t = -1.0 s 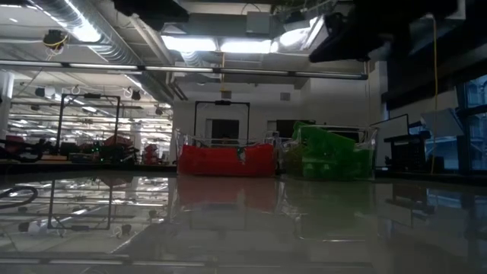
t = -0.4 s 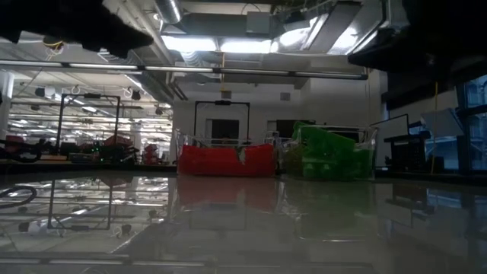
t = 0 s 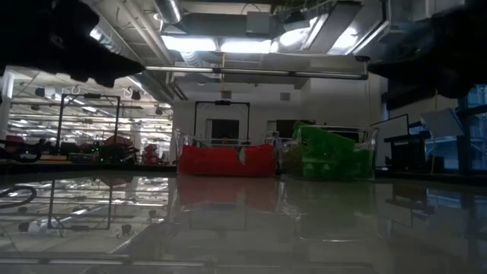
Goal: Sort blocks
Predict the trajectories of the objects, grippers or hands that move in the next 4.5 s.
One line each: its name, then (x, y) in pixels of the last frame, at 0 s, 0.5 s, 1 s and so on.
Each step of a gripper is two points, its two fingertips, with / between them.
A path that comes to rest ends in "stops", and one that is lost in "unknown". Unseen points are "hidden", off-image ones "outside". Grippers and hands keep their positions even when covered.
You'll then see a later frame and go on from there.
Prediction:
robot's left gripper: (141, 66)/(140, 65) (123, 64)/(123, 64) (123, 62)/(122, 61) (124, 63)/(123, 62) stops
robot's right gripper: (367, 61)/(365, 60) (378, 66)/(375, 66) (383, 70)/(380, 69) stops

